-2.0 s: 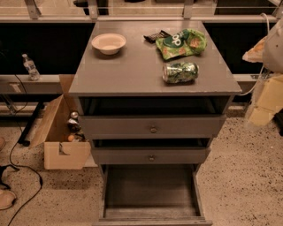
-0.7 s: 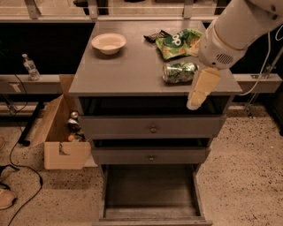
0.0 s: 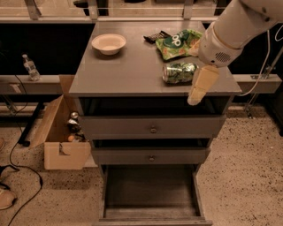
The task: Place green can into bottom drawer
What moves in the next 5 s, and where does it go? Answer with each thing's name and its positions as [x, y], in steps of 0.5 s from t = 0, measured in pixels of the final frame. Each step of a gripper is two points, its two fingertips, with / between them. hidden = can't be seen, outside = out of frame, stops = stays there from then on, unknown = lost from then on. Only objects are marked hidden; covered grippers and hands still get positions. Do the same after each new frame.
green can: [180, 73] [180, 73] [180, 73] [180, 73] [180, 73] [183, 73] [194, 72] [208, 93] [210, 101] [207, 110] [191, 145]
robot gripper: [191, 102]/[190, 52] [190, 92]/[189, 47] [186, 87]/[186, 45] [181, 87]/[180, 55] [179, 85]/[180, 62] [183, 84]/[184, 65] [194, 83]/[195, 64] [204, 105]/[208, 85] [206, 113]/[210, 93] [202, 123]/[208, 103] [187, 157]/[192, 139]

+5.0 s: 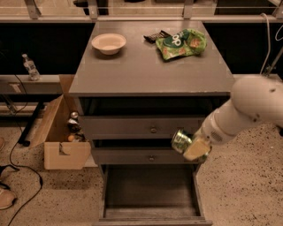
green can: [191, 145] [178, 165] [168, 175] [170, 184] [171, 193] [167, 198] [162, 198] [161, 198] [160, 195] [160, 191] [159, 188]
robot gripper: [187, 157]/[192, 139] [173, 176]/[179, 160] [164, 185]/[169, 170] [165, 193]/[170, 179] [167, 201]/[171, 188] [163, 205]/[167, 194] [159, 205]/[162, 195] [157, 204]/[161, 194] [157, 201]/[161, 191] [156, 198]/[160, 188] [156, 194]/[160, 185]

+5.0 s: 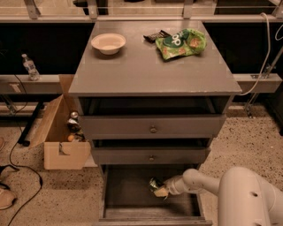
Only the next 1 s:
robot gripper: [156, 194]/[160, 185] [159, 193]/[162, 183] [162, 192]/[165, 182]

